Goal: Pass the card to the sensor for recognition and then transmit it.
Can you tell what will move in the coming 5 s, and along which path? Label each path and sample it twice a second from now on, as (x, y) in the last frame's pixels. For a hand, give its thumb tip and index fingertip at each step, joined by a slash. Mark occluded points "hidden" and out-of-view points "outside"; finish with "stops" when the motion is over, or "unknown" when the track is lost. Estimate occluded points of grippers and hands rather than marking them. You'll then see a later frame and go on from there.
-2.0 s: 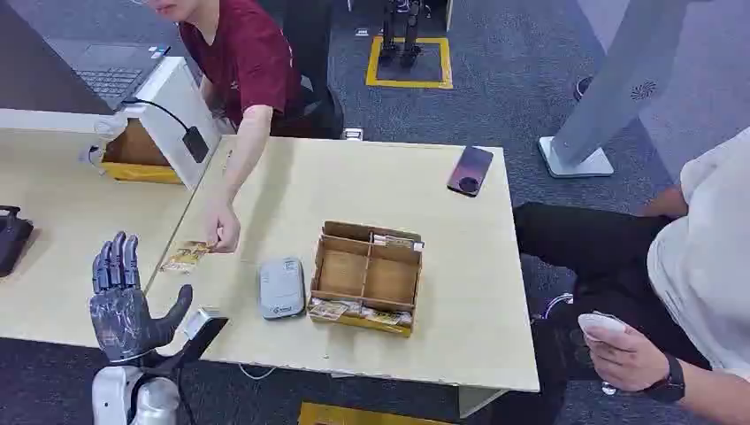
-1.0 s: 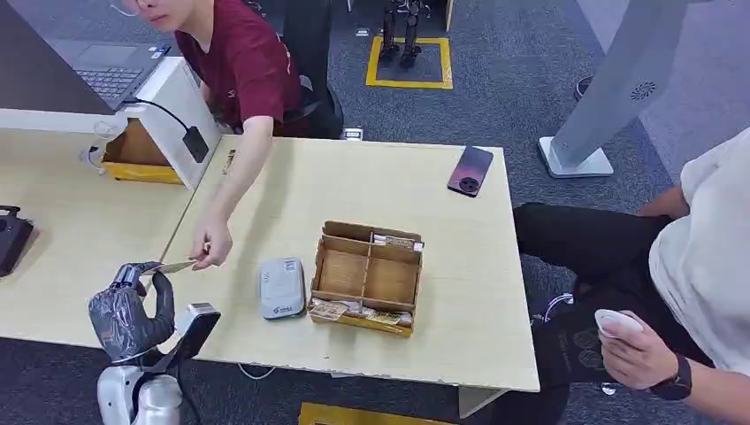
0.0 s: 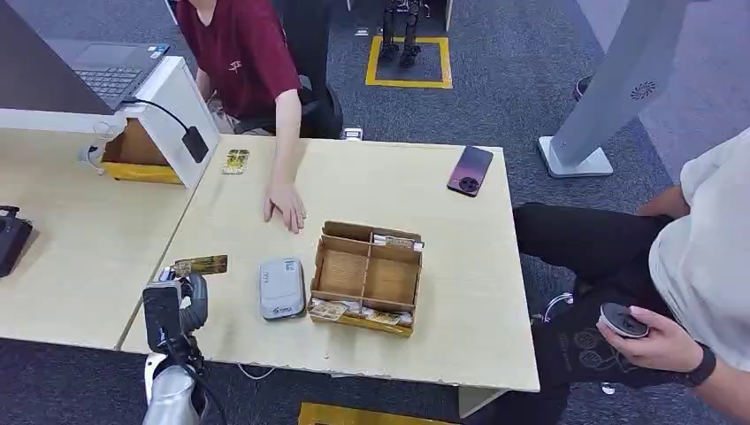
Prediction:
gold printed card: (200, 265) (226, 269) (262, 285) (252, 279) (259, 280) (243, 267) (265, 258) (313, 252) (317, 234) (316, 220) (298, 220)
divided cardboard box: (366, 279) (366, 279) (366, 279) (366, 279) (366, 279) (366, 279) (366, 279) (386, 281) (394, 281) (401, 282) (401, 282)
pale printed card: (328, 310) (328, 310) (328, 310) (328, 310) (328, 310) (328, 310) (328, 310) (346, 309) (354, 308) (360, 308) (360, 308)
round grey and white handheld device: (623, 320) (641, 302) (639, 303) (620, 309) (650, 305) (650, 305) (626, 303) (630, 311) (634, 329) (640, 345) (658, 358)
five-fingered robot hand: (195, 275)/(182, 268) (219, 277)/(206, 270) (253, 290)/(241, 279) (240, 282)/(232, 272) (246, 283)/(238, 273) (232, 274)/(219, 263) (252, 263)/(241, 251) (301, 251)/(292, 243) (304, 233)/(295, 225) (303, 218)/(294, 210) (285, 219)/(275, 211)
human hand on the left: (266, 220)/(289, 230) (255, 262)/(301, 263) (258, 265)/(301, 275) (258, 265)/(307, 272) (257, 265)/(307, 273) (258, 263)/(308, 276) (258, 261)/(311, 274) (264, 254)/(306, 261) (269, 229)/(301, 236) (273, 210)/(298, 218) (272, 212)/(303, 223)
human hand on the right: (630, 309)/(599, 324) (649, 292)/(613, 302) (643, 291)/(611, 304) (625, 295)/(595, 312) (661, 297)/(624, 306) (663, 298)/(625, 305) (632, 291)/(600, 303) (639, 299)/(605, 312) (641, 317)/(609, 331) (646, 334)/(615, 349) (665, 348)/(633, 362)

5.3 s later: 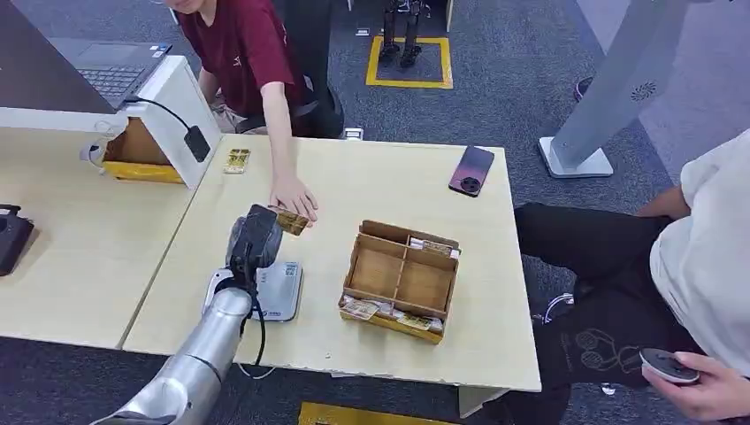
gold printed card: (287, 220) (289, 233) (284, 245) (277, 254) (270, 260) (267, 268) (264, 273) (260, 275) (257, 276) (262, 275) (271, 274)
round grey and white handheld device: (669, 365) (693, 367) (697, 377) (702, 387) (708, 389) (713, 394) (711, 397) (704, 398) (675, 393) (662, 389) (662, 387)
five-fingered robot hand: (274, 220)/(264, 211) (276, 233)/(265, 223) (271, 247)/(261, 236) (265, 257)/(255, 247) (259, 263)/(249, 254) (256, 272)/(246, 262) (254, 278)/(244, 268) (251, 278)/(241, 269) (248, 279)/(238, 270) (254, 278)/(244, 270) (260, 278)/(250, 270)
human hand on the right: (676, 356)/(643, 370) (701, 357)/(665, 369) (704, 367)/(670, 382) (709, 377)/(676, 392) (716, 379)/(683, 396) (721, 385)/(689, 400) (717, 387)/(686, 403) (710, 386)/(681, 405) (676, 383)/(652, 403) (664, 379)/(641, 398) (663, 378)/(640, 397)

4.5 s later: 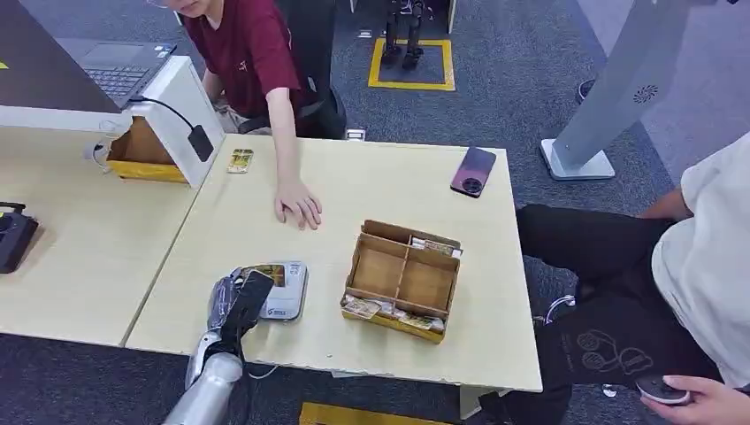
round grey and white handheld device: (662, 389) (662, 387) (677, 388) (695, 388) (720, 386) (725, 379) (729, 372) (720, 375) (717, 371) (715, 365) (712, 364)
five-fingered robot hand: (254, 278)/(244, 270) (260, 278)/(250, 270) (261, 278)/(251, 269) (264, 277)/(253, 269) (267, 278)/(256, 270) (260, 276)/(250, 267) (253, 275)/(245, 264) (250, 276)/(244, 265) (252, 276)/(246, 265) (252, 276)/(251, 265) (254, 282)/(258, 274)
human hand on the right: (664, 379)/(641, 398) (663, 378)/(640, 397) (682, 381)/(654, 397) (703, 382)/(671, 395) (731, 377)/(691, 385) (736, 369)/(695, 379) (741, 362)/(698, 373) (727, 363)/(688, 377) (723, 358)/(686, 371) (718, 350)/(683, 365) (715, 349)/(680, 364)

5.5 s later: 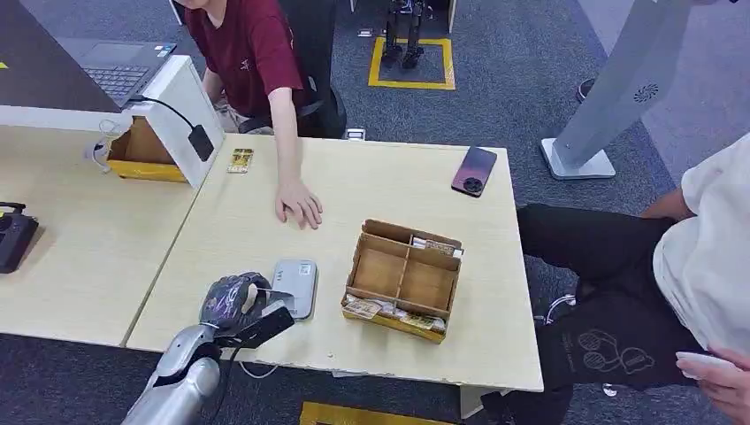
gold printed card: (273, 292) (275, 296) (285, 302) (282, 293) (276, 276) (275, 230) (281, 210) (287, 198) (294, 187) (268, 172) (258, 165)
round grey and white handheld device: (709, 363) (710, 362) (717, 360) (716, 363) (703, 362) (678, 352) (677, 351) (682, 352) (688, 353) hidden hidden
five-fingered robot hand: (255, 288)/(266, 282) (258, 289)/(271, 285) (267, 294)/(281, 290) (270, 289)/(285, 284) (269, 276)/(284, 273) (266, 233)/(274, 227) (269, 223)/(259, 206) (273, 222)/(243, 193) (277, 222)/(227, 180) (298, 256)/(264, 192) (322, 287)/(304, 219)
human hand on the left: (284, 222)/(304, 227) (282, 222)/(304, 227) (282, 222)/(304, 227) (283, 221)/(303, 224) (292, 205)/(308, 215) (279, 190)/(310, 222) (286, 187)/(311, 215) (300, 185)/(312, 203) (314, 183)/(313, 191) (273, 173)/(275, 182) (276, 184)/(285, 190)
human hand on the right: (711, 348)/(677, 363) (714, 348)/(679, 362) (724, 345)/(687, 363) (723, 350)/(686, 366) (712, 350)/(674, 365) (686, 340)/(651, 357) (682, 337)/(650, 355) (686, 337)/(655, 355) (689, 337)/(660, 355) (730, 303)/(715, 323) (728, 285)/(720, 305)

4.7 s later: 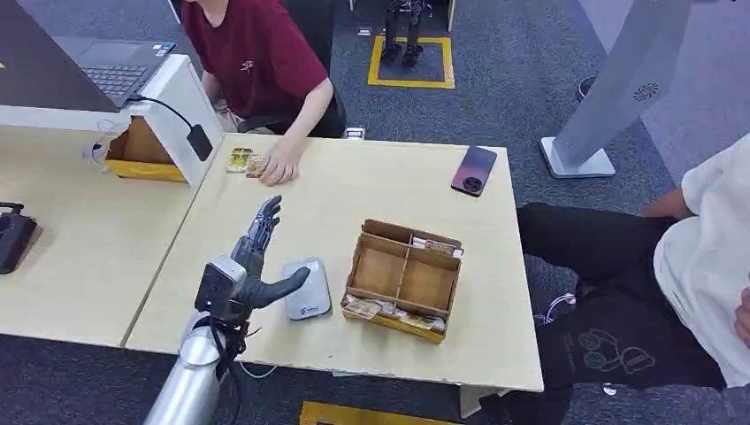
pale printed card: (360, 308) (360, 309) (361, 311) (361, 312) (361, 313) (361, 313) (363, 309) (368, 275) (361, 221) (340, 194) (320, 166)
round grey and white handheld device: hidden hidden hidden (681, 275) (680, 276) (679, 277) (698, 263) (707, 241) (668, 244) (647, 259) (626, 274)
five-fingered robot hand: (307, 270)/(279, 197) (332, 299)/(320, 233) (356, 327)/(362, 269) (375, 347)/(392, 298) (369, 335)/(380, 301) (363, 323)/(367, 305) (364, 313)/(366, 301) (365, 276)/(370, 264) (355, 221)/(361, 206) (336, 196)/(339, 174) (316, 171)/(316, 142)
human hand on the left: (257, 169)/(260, 178) (290, 194)/(301, 198) (323, 219)/(342, 218) (344, 235)/(369, 232) (321, 218)/(341, 222) (297, 202)/(314, 213) (288, 194)/(303, 209) (290, 194)/(304, 209) (294, 188)/(306, 202) (301, 173)/(312, 186) (309, 158)/(319, 171)
human hand on the right: (746, 290)/(737, 310) (716, 282)/(709, 302) (686, 273)/(680, 294) (662, 267)/(658, 288) (663, 270)/(659, 289) (663, 272)/(659, 291) (683, 260)/(678, 276) (690, 240)/(681, 257) (655, 244)/(644, 260) (644, 254)/(625, 269) (633, 265)/(606, 279)

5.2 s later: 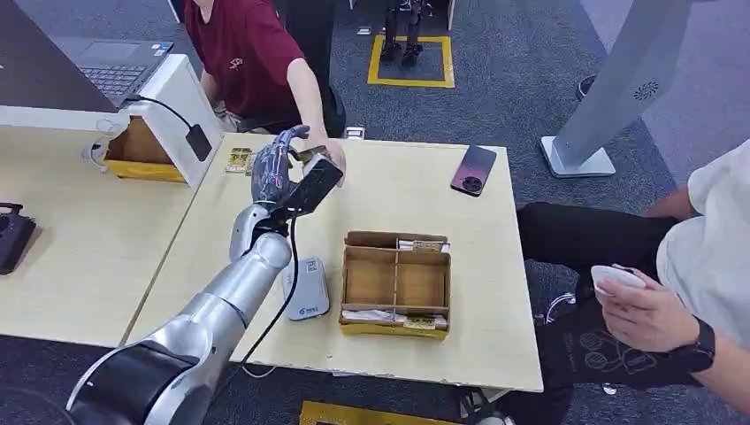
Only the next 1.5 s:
pale printed card: (312, 155) (281, 157) (250, 159) (232, 161)
five-fingered robot hand: (308, 161)/(307, 129) (218, 221)/(203, 196) (129, 281)/(100, 263) (75, 317)/(38, 303)
human hand on the left: (312, 153)/(321, 164) (280, 152)/(290, 168) (248, 151)/(259, 171) (229, 150)/(240, 173)

